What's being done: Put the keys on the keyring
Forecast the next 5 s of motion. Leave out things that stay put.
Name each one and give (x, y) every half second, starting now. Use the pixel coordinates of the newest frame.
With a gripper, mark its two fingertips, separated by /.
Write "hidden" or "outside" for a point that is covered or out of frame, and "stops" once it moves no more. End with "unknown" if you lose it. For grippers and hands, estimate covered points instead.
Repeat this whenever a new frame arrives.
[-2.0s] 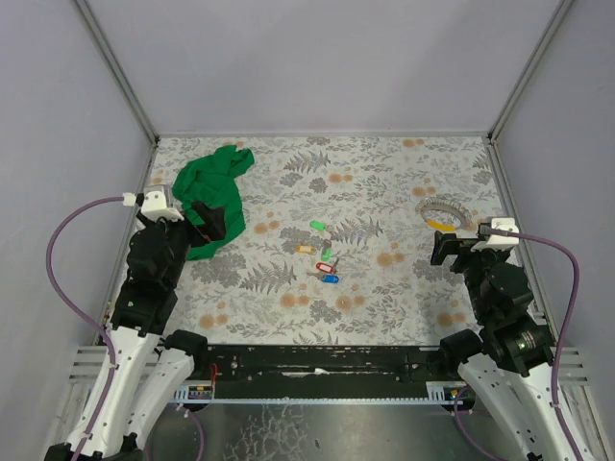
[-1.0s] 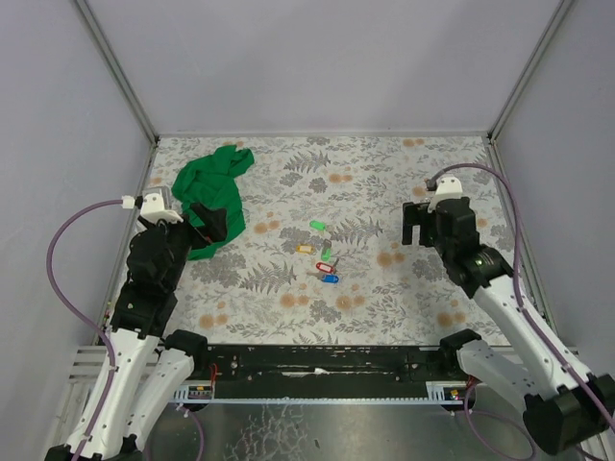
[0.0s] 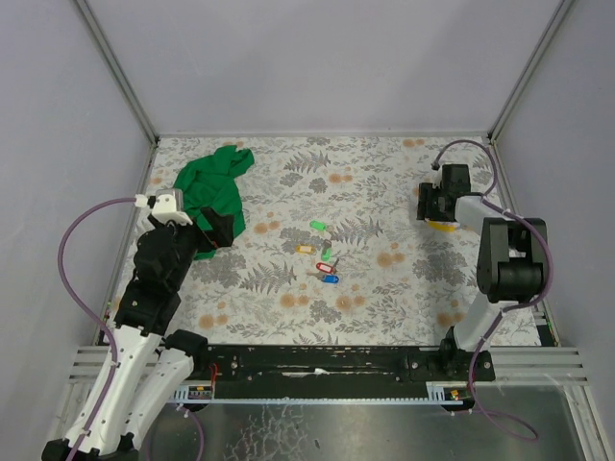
large metal keyring with yellow grip: (443, 214) (442, 216) (412, 233) (401, 239) (400, 239) (396, 237) (383, 235) (368, 229) (351, 213) (334, 209) (330, 209)
robot's left gripper: (199, 217)/(234, 215) (204, 218)/(238, 217) (207, 218)/(241, 218) (210, 219)/(243, 220) (215, 221)/(248, 223) (228, 223)/(258, 226) (256, 231)/(279, 228) (274, 238)/(289, 230) (298, 234)/(307, 225) (315, 225)/(319, 219) (319, 212)/(321, 210)
robot's right gripper: (418, 216)/(437, 216) (417, 221)/(429, 221) (383, 235)/(399, 234) (386, 228)/(411, 224) (409, 235)/(433, 235) (410, 238)/(421, 238) (403, 240)/(403, 240) (389, 234)/(389, 234) (371, 220)/(371, 220) (355, 217)/(355, 217) (352, 220)/(352, 220)

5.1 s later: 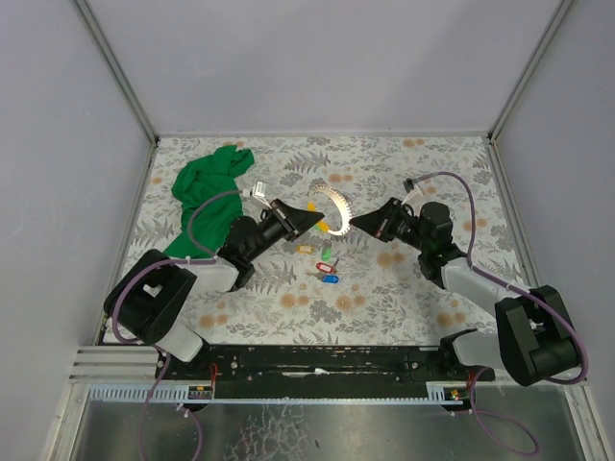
large metal keyring with yellow grip: (330, 209) (320, 210) (304, 210) (309, 232) (308, 246) (305, 252) (303, 257) (302, 260) (301, 261) (300, 262) hidden
robot's left gripper: (320, 211)/(321, 211) (322, 213)/(322, 213) (297, 211)/(297, 211) (302, 232)/(302, 232) (301, 244)/(301, 244) (299, 256)/(299, 257) (296, 258)/(296, 258) (292, 258)/(293, 259) (294, 262)/(294, 262) stops
robot's right gripper: (352, 220)/(352, 220) (354, 225)/(364, 223) (361, 220)/(377, 210) (352, 221)/(364, 209) (334, 229)/(342, 217) (315, 236)/(322, 225) (310, 236)/(319, 227) (327, 236)/(338, 228) (311, 237)/(319, 228) (301, 247)/(310, 237) (306, 248)/(314, 240)

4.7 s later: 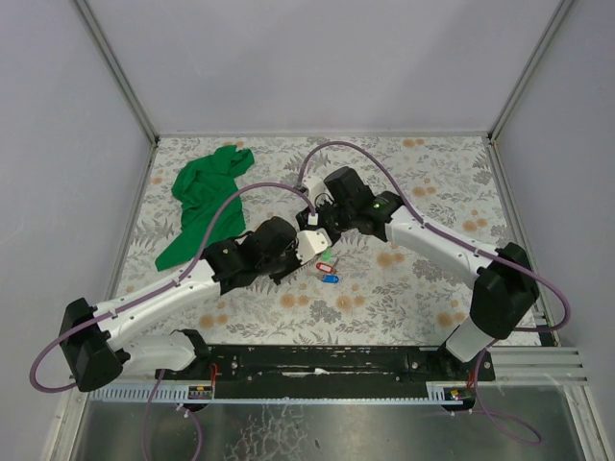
large metal keyring with yellow grip: (300, 262) hidden hidden hidden (309, 249) (309, 250) (308, 254) (308, 255) (310, 259) (308, 270) (303, 274)
robot's left gripper: (292, 263)/(292, 264) (291, 263)/(291, 263) (291, 262)/(291, 263) (297, 253)/(298, 253) (300, 251)/(300, 251) (302, 250)/(302, 250) (303, 251)/(303, 252) (304, 253)/(304, 253) (304, 254)/(304, 254) (300, 266)/(302, 267) (287, 272)/(298, 275)
robot's right gripper: (300, 251)/(309, 242) (313, 245)/(318, 240) (320, 246)/(326, 239) (329, 257)/(336, 244) (326, 243)/(333, 231) (322, 238)/(326, 230) (321, 236)/(323, 232) (321, 233)/(323, 229) (323, 234)/(323, 234) (324, 250)/(324, 250) (317, 261)/(317, 261)

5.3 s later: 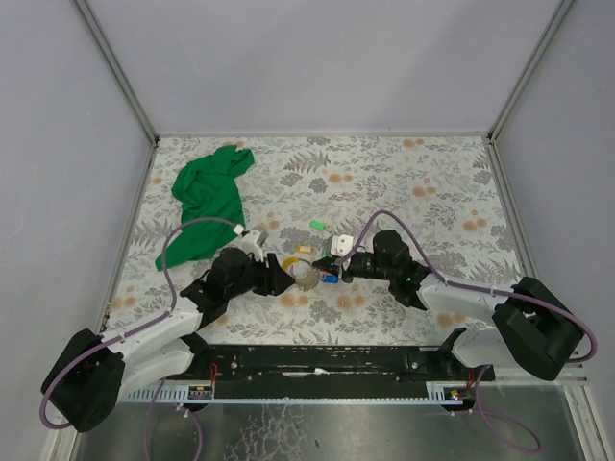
large metal keyring with yellow grip: (301, 273) (307, 268) (307, 268) (307, 269) (310, 267) (306, 267) (305, 269) (304, 267) (310, 264) (310, 264) (304, 266)
robot's left gripper: (283, 277)/(294, 279) (290, 258)/(297, 266) (300, 249)/(304, 258) (306, 257)/(307, 263) (307, 254)/(308, 260) (306, 252)/(308, 259) (307, 252)/(308, 259) (307, 256)/(308, 257) (309, 255)/(309, 255) (309, 247)/(309, 247) (303, 252)/(303, 252)
robot's right gripper: (313, 263)/(313, 263) (314, 258)/(314, 258) (312, 260)/(312, 260) (311, 259)/(311, 259) (310, 259)/(310, 259) (310, 259)/(310, 259) (309, 257)/(309, 257) (308, 258)/(308, 258) (313, 259)/(313, 252) (319, 265)/(323, 248) (316, 263)/(322, 245)

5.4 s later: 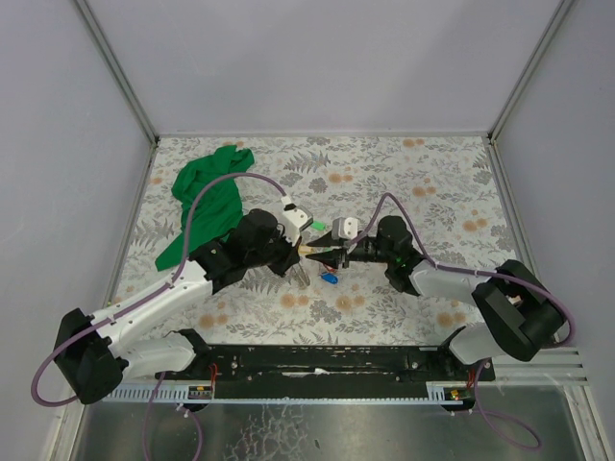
robot's left gripper: (300, 259)/(300, 259) (301, 263)/(301, 263) (302, 265)/(302, 265) (294, 261)/(297, 263) (284, 269)/(289, 274) (289, 261)/(294, 267) (299, 264)/(302, 271) (303, 264)/(305, 270) (306, 263)/(307, 266) stops
robot's right gripper: (306, 256)/(307, 245) (302, 264)/(302, 254) (301, 267)/(300, 263) (300, 263)/(300, 263) (303, 262)/(303, 262) (306, 264)/(306, 264) (309, 265)/(309, 265) (309, 266)/(309, 266) (309, 267)/(309, 267) (309, 266)/(309, 266) (311, 266)/(310, 260)

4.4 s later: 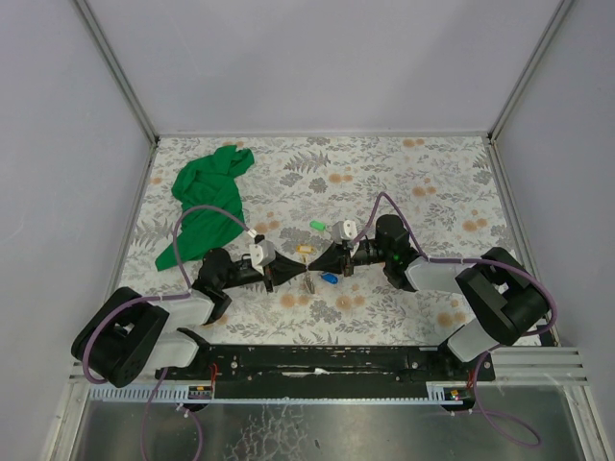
robot's right gripper: (309, 266)/(309, 266) (310, 267)/(310, 260) (312, 268)/(312, 261) (320, 263)/(321, 253) (322, 266)/(322, 257) (322, 267)/(322, 260) (319, 265)/(319, 260) stops

